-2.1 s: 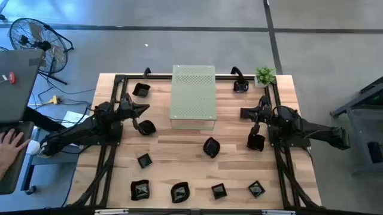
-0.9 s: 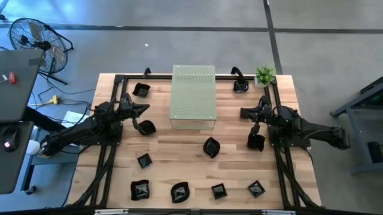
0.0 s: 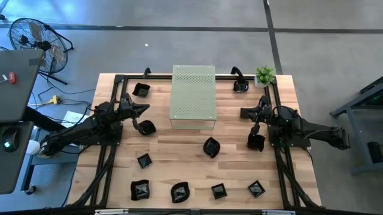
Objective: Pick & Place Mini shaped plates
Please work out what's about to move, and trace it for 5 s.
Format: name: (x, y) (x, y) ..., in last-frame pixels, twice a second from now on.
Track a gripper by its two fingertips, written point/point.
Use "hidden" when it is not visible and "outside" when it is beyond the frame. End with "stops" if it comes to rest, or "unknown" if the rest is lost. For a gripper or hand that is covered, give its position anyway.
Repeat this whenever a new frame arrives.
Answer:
robot's right gripper: (241, 110)/(241, 109) (241, 108)/(241, 108) (250, 97)/(250, 97) (239, 115)/(239, 115) (249, 132)/(251, 130) (248, 133)/(249, 130) (249, 133)/(250, 129) (253, 133)/(254, 128) (254, 135)/(256, 130) (253, 134)/(254, 130) (254, 135)/(255, 133)

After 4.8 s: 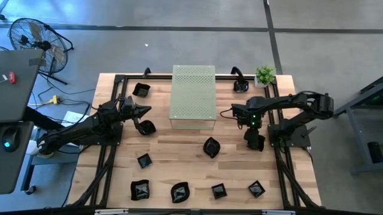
black wavy square mini plate: (256, 142) (255, 143) (250, 140) (238, 124) (212, 94) (197, 88) (195, 86) (195, 88) stops
robot's left gripper: (151, 108)/(151, 108) (151, 108)/(151, 108) (151, 108)/(151, 108) (151, 108)/(151, 108) (151, 107)/(151, 107) (151, 107)/(151, 107) (151, 107)/(151, 107) (151, 107)/(151, 107) (151, 107)/(151, 107) (149, 102)/(149, 102) (157, 102)/(157, 102)
robot's right gripper: (254, 135)/(255, 131) (254, 135)/(254, 135) (249, 131)/(249, 131) (241, 114)/(241, 114) (213, 86)/(213, 86) (203, 82)/(204, 82) (200, 79)/(200, 79) (198, 82)/(199, 82) (198, 81)/(200, 80) (204, 71)/(204, 70) (203, 77)/(203, 77)

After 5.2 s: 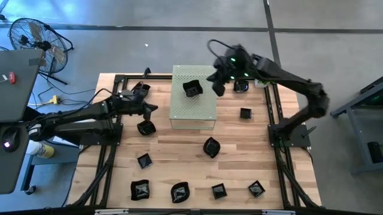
robot's left gripper: (158, 107)/(158, 107) (150, 112)/(152, 113) (149, 113)/(151, 114) (148, 113)/(148, 113) (145, 110)/(148, 112) (147, 116)/(149, 117) (147, 116)/(149, 118) (150, 120)/(151, 122) (149, 122)/(151, 124) (151, 123)/(152, 125) (152, 124)/(152, 124)
robot's right gripper: (208, 79)/(208, 79) (226, 78)/(226, 78) (228, 75)/(228, 75) stops

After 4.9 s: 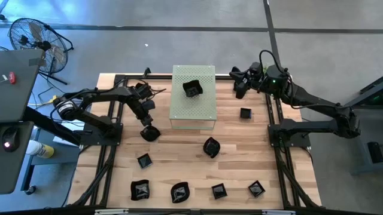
black leaf-shaped mini plate: (150, 134) (151, 134) (151, 134) (154, 135) (157, 131) (157, 119) (168, 100) (182, 71) (189, 68) (191, 70) (191, 70)
robot's left gripper: (152, 124)/(152, 124) (151, 124)/(152, 124) (152, 126)/(153, 128) (153, 129)/(153, 129) (154, 123)/(154, 123) (152, 115)/(152, 115) (163, 90)/(163, 90) (179, 58)/(179, 58) (187, 61)/(187, 61) stops

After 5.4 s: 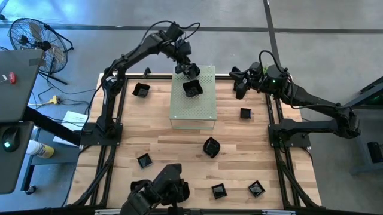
black square mini plate: (257, 189) (257, 189) (257, 189) (257, 189) (257, 189) (257, 189) (257, 189) (257, 189) (257, 190) (256, 191) (247, 185)
robot's left gripper: (190, 61)/(190, 64) (188, 56)/(188, 57) (181, 62)/(181, 62) (178, 74)/(178, 74) (164, 76)/(164, 76) (161, 80)/(161, 80) stops
robot's right gripper: (229, 73)/(229, 73) (229, 73)/(229, 73) (232, 81)/(232, 81) (225, 89)/(226, 89) (242, 106)/(244, 106) (239, 141)/(241, 137) (253, 183)/(251, 177) (252, 187)/(248, 182) (254, 189)/(252, 186) (251, 188)/(251, 188) (245, 183)/(245, 183)

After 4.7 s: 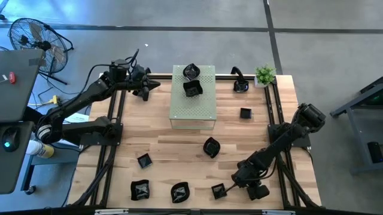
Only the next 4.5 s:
black square mini plate: (255, 192) (241, 181) (213, 138) (191, 105) (192, 107) stops
robot's right gripper: (250, 188)/(250, 188) (241, 175)/(241, 175) (214, 120)/(215, 120) (195, 104)/(195, 104) (199, 107)/(199, 107) (198, 107)/(199, 107) (209, 101)/(210, 101) (218, 129)/(218, 129) (225, 144)/(226, 143) (219, 146)/(221, 145)

